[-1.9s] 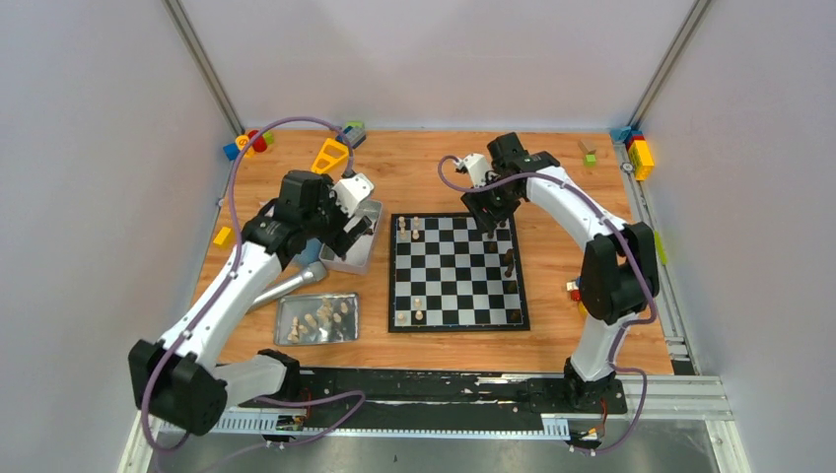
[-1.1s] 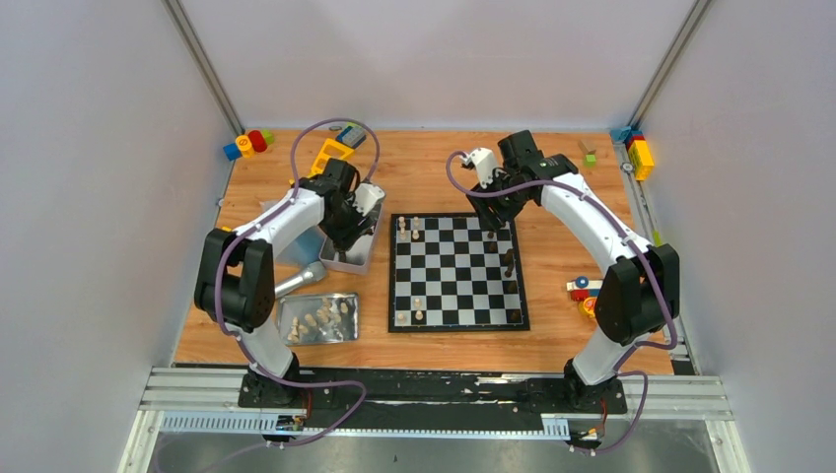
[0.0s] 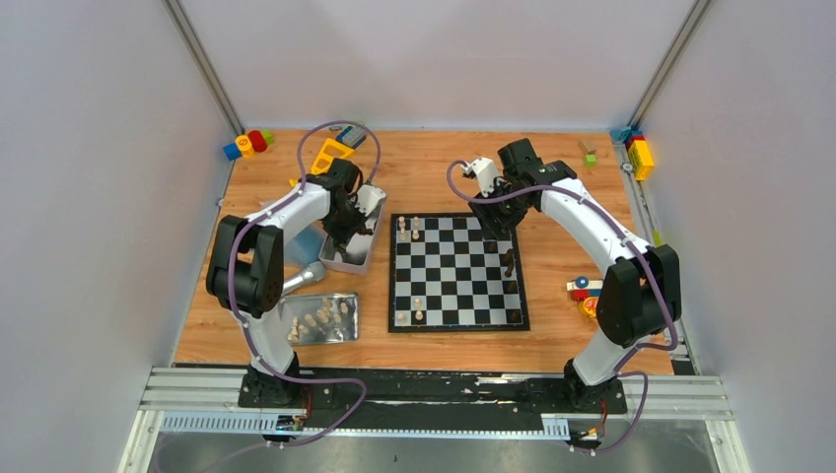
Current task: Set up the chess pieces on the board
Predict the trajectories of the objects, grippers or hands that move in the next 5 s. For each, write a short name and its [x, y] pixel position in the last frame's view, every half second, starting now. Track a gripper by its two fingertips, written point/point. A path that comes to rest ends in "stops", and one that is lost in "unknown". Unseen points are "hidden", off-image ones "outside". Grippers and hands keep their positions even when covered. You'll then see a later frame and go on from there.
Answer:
dark chess piece: [342, 248] [342, 239] hidden hidden hidden hidden hidden [512, 301] stops
robot's left gripper: [343, 244]/[345, 245] [347, 234]/[348, 235] [374, 222]/[374, 223] [461, 242]/[462, 243] [486, 288]/[486, 289] [501, 290]/[501, 291] [513, 298]/[514, 298] [515, 300]/[515, 300] [518, 301]/[518, 301] [517, 293]/[519, 304] [507, 274]/[509, 292]
robot's right gripper: [486, 237]/[498, 225] [487, 237]/[498, 226] [508, 222]/[521, 212] [559, 235]/[575, 231] [576, 245]/[592, 245] stops

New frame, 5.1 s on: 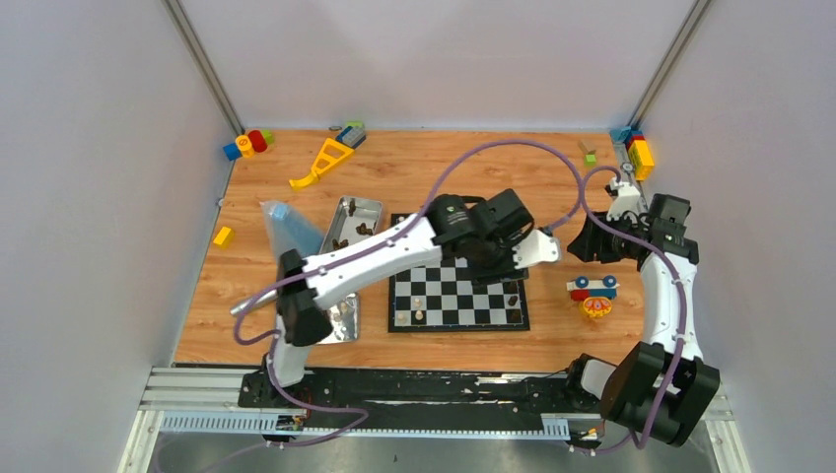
robot's left gripper: [489, 261]/[492, 282] [363, 228]/[373, 244] [343, 224]/[348, 236] [339, 233]/[340, 245] [333, 236]/[333, 244] [336, 235]/[336, 235] [378, 227]/[378, 227] [468, 251]/[468, 251] [487, 296]/[487, 296] [490, 315]/[490, 315] [494, 314]/[494, 314]
robot's right gripper: [569, 247]/[584, 246] [545, 247]/[559, 243] [537, 249]/[550, 244] [537, 251]/[550, 245] [538, 251]/[550, 245] [538, 251]/[551, 246] [541, 251]/[554, 246] [560, 251]/[575, 250] stops

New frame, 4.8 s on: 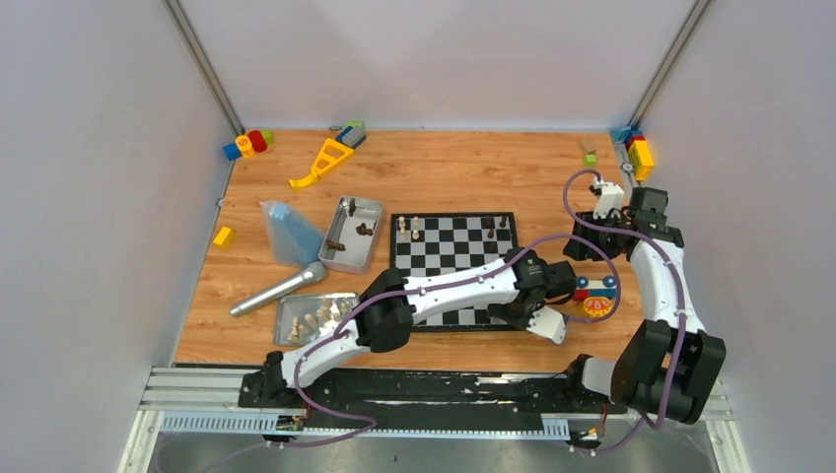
robot's left gripper: [493, 313]/[493, 313] [498, 317]/[497, 318] [500, 309]/[494, 321] [498, 293]/[488, 315] [403, 218]/[407, 245] [341, 203]/[352, 218] [351, 215]/[360, 225] [358, 222]/[364, 230] [362, 226]/[364, 229] [350, 219]/[352, 221] [382, 222]/[383, 224]
robot's right gripper: [565, 251]/[579, 249] [565, 251]/[579, 249] [564, 251]/[579, 250] [563, 251]/[577, 249] [562, 251]/[576, 249] [559, 251]/[572, 249] [558, 252]/[572, 251] [558, 253]/[571, 251] [558, 253]/[571, 251] [547, 239]/[558, 236] [491, 226]/[496, 218]

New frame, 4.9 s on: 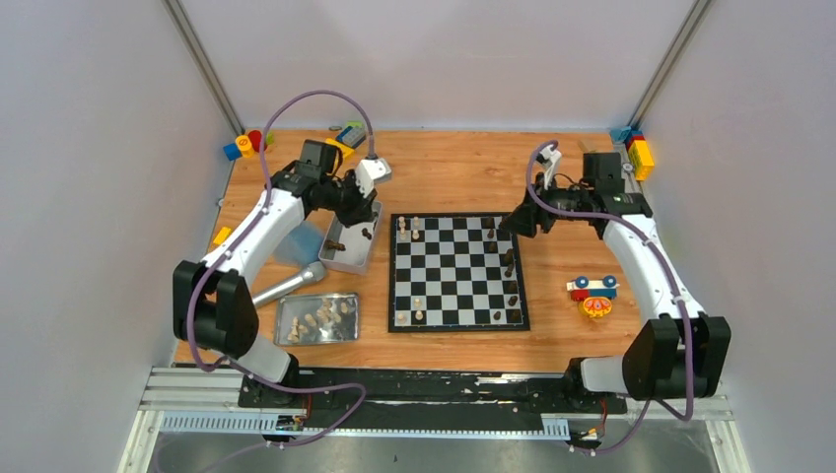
dark chess pawn: [368, 220] [429, 253] [436, 248] [435, 248] [435, 248] hidden hidden [492, 257] stops
robot's left gripper: [373, 216]/[374, 219] [431, 250]/[432, 253] [435, 246]/[436, 250] [435, 247]/[436, 250] [434, 246]/[435, 251] [426, 234]/[432, 260] [394, 218]/[405, 244] stops
robot's right gripper: [499, 226]/[505, 219] [450, 244]/[452, 236] [440, 251]/[441, 243] [435, 249]/[436, 243] [434, 246]/[435, 244] [447, 240]/[448, 239] [488, 249]/[489, 248] [493, 255]/[495, 254] stops

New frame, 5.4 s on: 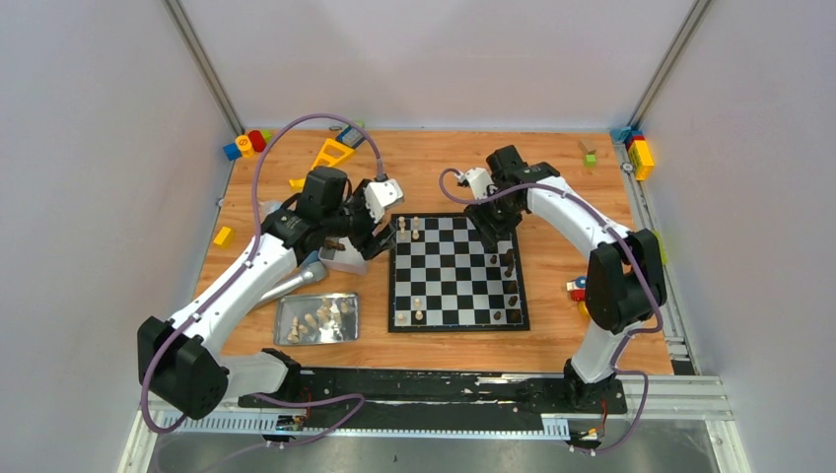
dark chess pawn: hidden [364, 235] [364, 235] hidden hidden hidden hidden [398, 230] [416, 237] stops
robot's left gripper: [378, 217]/[393, 243] [338, 219]/[356, 234] [349, 218]/[357, 237] [359, 223]/[354, 243] [366, 226]/[359, 243] [362, 234]/[360, 237] [348, 226]/[347, 229] [383, 221]/[384, 224] [421, 237]/[421, 240] stops
robot's right gripper: [485, 245]/[495, 236] [484, 231]/[495, 221] [487, 245]/[497, 235] [487, 251]/[497, 242] [489, 256]/[499, 247] [490, 256]/[499, 247] [482, 249]/[491, 240] [446, 230]/[451, 221] [427, 239]/[430, 229] [424, 239]/[426, 233] [422, 236]/[423, 232]

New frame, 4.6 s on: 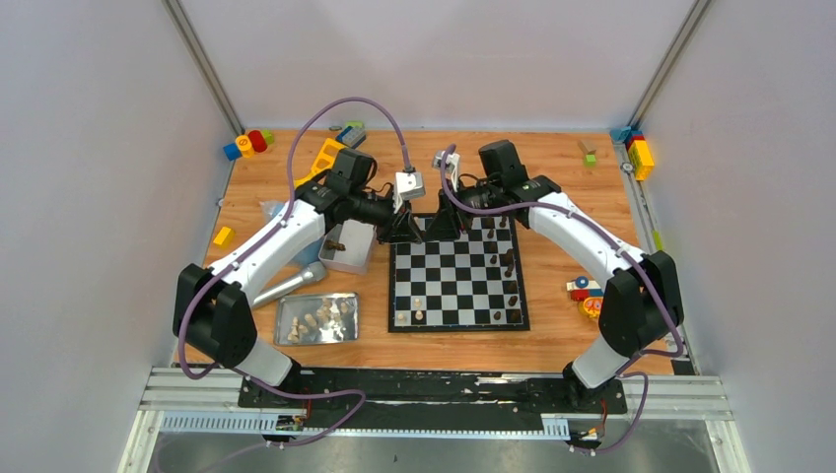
dark chess pawn: [422, 239] [422, 239] [422, 239] [422, 239] [426, 240] hidden [494, 273] stops
robot's left gripper: [422, 237]/[422, 240] [422, 239]/[423, 242] [421, 240]/[422, 243] [421, 241]/[422, 244] [412, 230]/[416, 253] [380, 208]/[393, 235] [375, 206]/[389, 232] [375, 206]/[389, 232] [374, 207]/[388, 233] [372, 214]/[386, 239] [363, 215]/[379, 240]
robot's right gripper: [424, 238]/[426, 233] [422, 236]/[423, 233] [421, 237]/[422, 234] [421, 237]/[422, 235] [439, 238]/[440, 235] [483, 265]/[485, 263] [491, 274]/[493, 271] [494, 273]/[496, 270] [494, 273]/[496, 270] [494, 273]/[496, 270] [489, 270]/[495, 263]

